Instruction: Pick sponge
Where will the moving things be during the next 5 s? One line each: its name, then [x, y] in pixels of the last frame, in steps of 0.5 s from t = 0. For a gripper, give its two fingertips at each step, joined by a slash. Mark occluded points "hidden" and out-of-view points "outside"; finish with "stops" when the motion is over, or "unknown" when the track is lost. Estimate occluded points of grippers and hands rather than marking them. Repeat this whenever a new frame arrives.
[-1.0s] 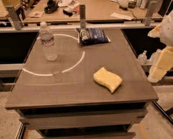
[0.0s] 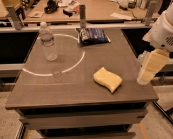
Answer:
robot gripper: [142, 82]/[144, 39] [131, 85]/[140, 44] [124, 87]/[137, 47] [114, 90]/[130, 51] [104, 93]/[122, 56] [99, 89]/[116, 55] [94, 86]/[111, 55] [96, 86]/[114, 57] [99, 89]/[115, 61] [99, 93]/[113, 65] [99, 92]/[111, 68]

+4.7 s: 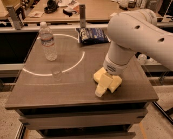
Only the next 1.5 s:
robot gripper: [98, 95]/[113, 66] [99, 91]/[110, 69] [101, 88]/[110, 71] [103, 85]/[111, 71]

